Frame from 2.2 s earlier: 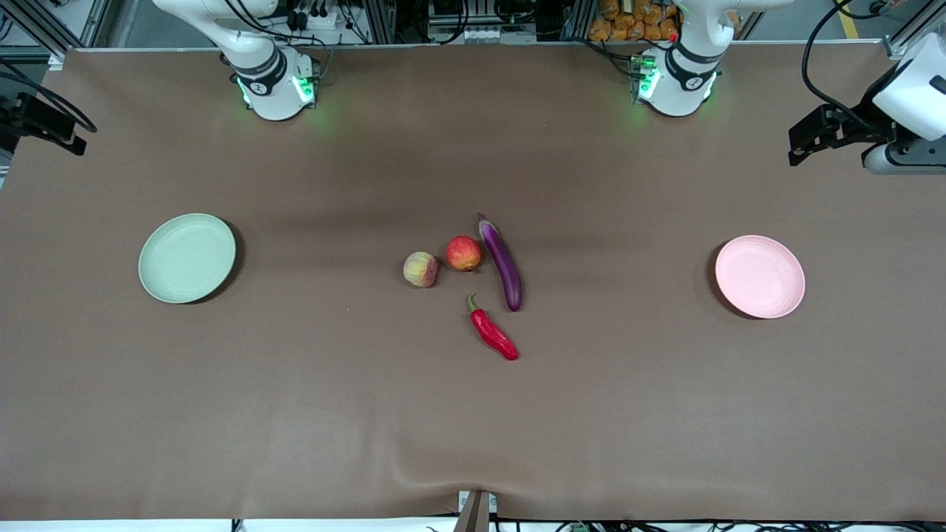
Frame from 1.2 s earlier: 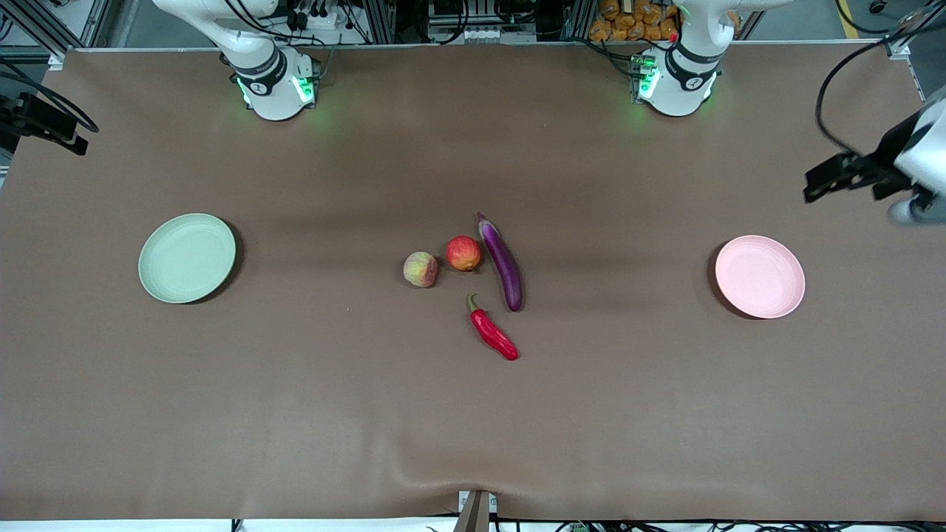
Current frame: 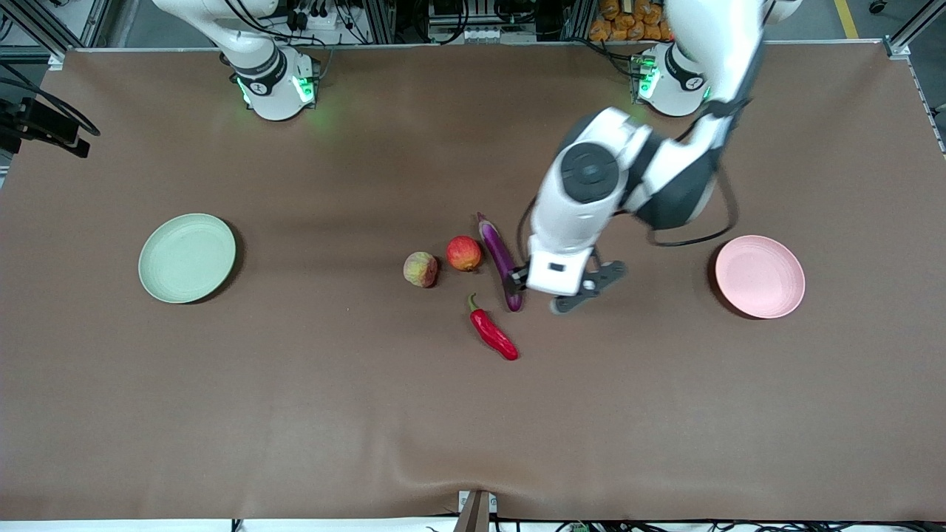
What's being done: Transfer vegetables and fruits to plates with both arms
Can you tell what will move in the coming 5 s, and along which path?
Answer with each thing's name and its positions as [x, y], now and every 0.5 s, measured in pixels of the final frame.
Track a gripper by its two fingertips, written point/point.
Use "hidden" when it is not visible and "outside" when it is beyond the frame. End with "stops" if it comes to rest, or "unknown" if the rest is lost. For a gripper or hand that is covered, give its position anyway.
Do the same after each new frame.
purple eggplant: [503, 263] [503, 263] [503, 263] [505, 263] [516, 265] [587, 258] [709, 261] [766, 264] [777, 264] [777, 267] [781, 270]
pale yellow-pink peach: [420, 269] [420, 269] [420, 269] [420, 269] [420, 269] [420, 269] [420, 269] [420, 269] [418, 268] [367, 257] [264, 244]
robot's left gripper: [519, 291]/[558, 267] [500, 288]/[528, 260] [489, 265]/[515, 239] [494, 269]/[519, 244] [502, 269]/[512, 258] [578, 269]/[587, 254] [706, 276]/[720, 263] [784, 271]/[802, 263] [766, 267]/[783, 262] [768, 275]/[784, 270] [773, 275]/[801, 267]
robot's right gripper: [22, 147]/[85, 151] [22, 148]/[85, 152] [41, 167]/[101, 171] [82, 202]/[137, 205] [132, 227]/[184, 227] [240, 241]/[282, 257] [349, 249]/[385, 269] [384, 261]/[418, 281] [398, 265]/[430, 285] [371, 261]/[396, 275] [210, 247]/[241, 254]

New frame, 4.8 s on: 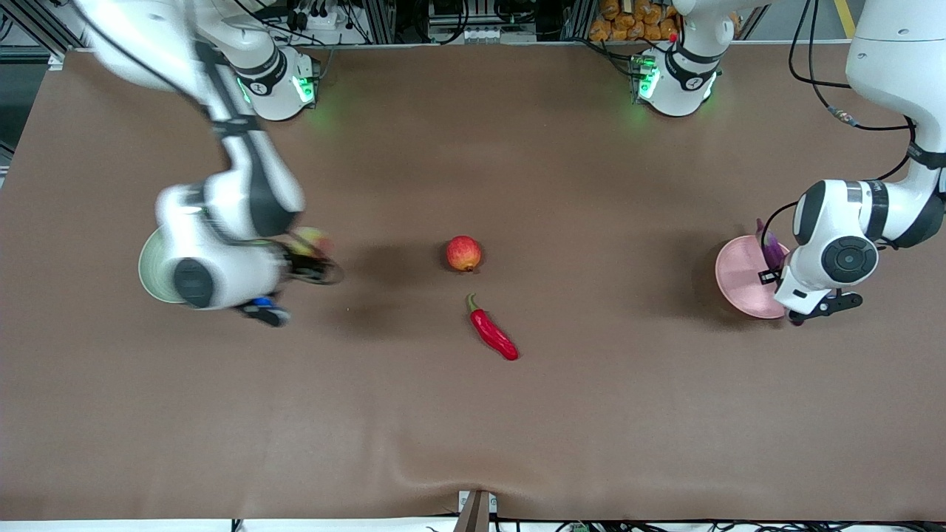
red chili pepper: [492, 331] [492, 331] [492, 331] [492, 331] [492, 331] [492, 331] [492, 331] [515, 327] [548, 321] [582, 315] [674, 285]
pale yellow-pink peach: [309, 245] [215, 243] [164, 243] [163, 243] [163, 244] [163, 244] [163, 244] hidden hidden hidden hidden
robot's left gripper: [774, 275]/[796, 269] [766, 278]/[807, 265] [754, 287]/[796, 271] [664, 303]/[697, 276] [569, 329]/[592, 295] [499, 344]/[521, 314] [483, 347]/[506, 319] [483, 346]/[497, 328] [494, 342]/[502, 331] [567, 336]/[573, 323] [667, 291]/[675, 278]
robot's right gripper: [300, 250]/[328, 263] [162, 249]/[191, 252] [161, 246]/[187, 247] [144, 248]/[177, 249] [125, 247]/[161, 247] [121, 238]/[160, 242] [148, 233]/[188, 242] [159, 230]/[196, 242] [207, 227]/[240, 247] [285, 232]/[318, 257] [377, 235]/[412, 257]

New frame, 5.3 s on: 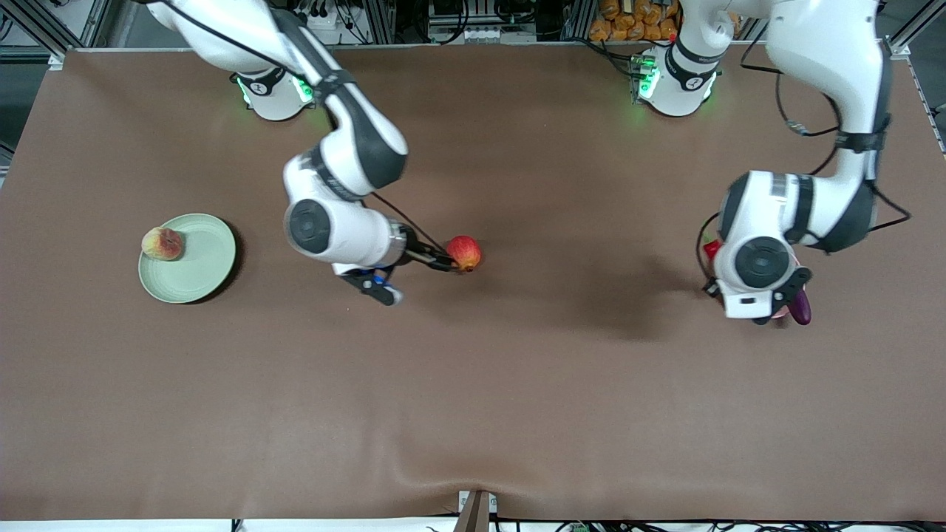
red chili pepper: [730, 266] [739, 279] [741, 275] stops
red pomegranate: [463, 253] [463, 254] [460, 254] [432, 251] [386, 250] [307, 251] [229, 251] [193, 240] [194, 233] stops
robot's left gripper: [719, 275]/[729, 263] [735, 265]/[748, 256] [741, 284]/[765, 267] [760, 303]/[801, 276] [812, 256]/[862, 229] [798, 195]/[860, 181] [787, 143]/[856, 148] [763, 130]/[827, 139] [733, 157]/[795, 163] [786, 186]/[850, 185] [779, 185]/[842, 185]
robot's right gripper: [410, 241]/[446, 259] [442, 243]/[478, 255] [444, 247]/[478, 260] [444, 249]/[474, 259] [336, 234]/[371, 245] [205, 233]/[237, 238] [179, 240]/[211, 243] [135, 244]/[175, 245] [81, 251]/[135, 244] [36, 180]/[100, 173] [23, 156]/[89, 152]

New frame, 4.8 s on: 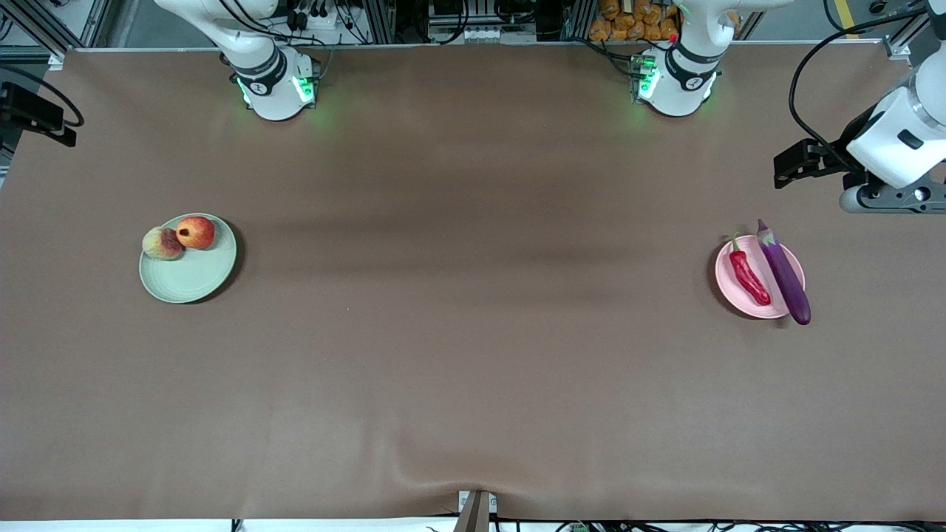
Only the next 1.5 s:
robot's right gripper: [6, 145]/[74, 141] [23, 158]/[88, 155] stops

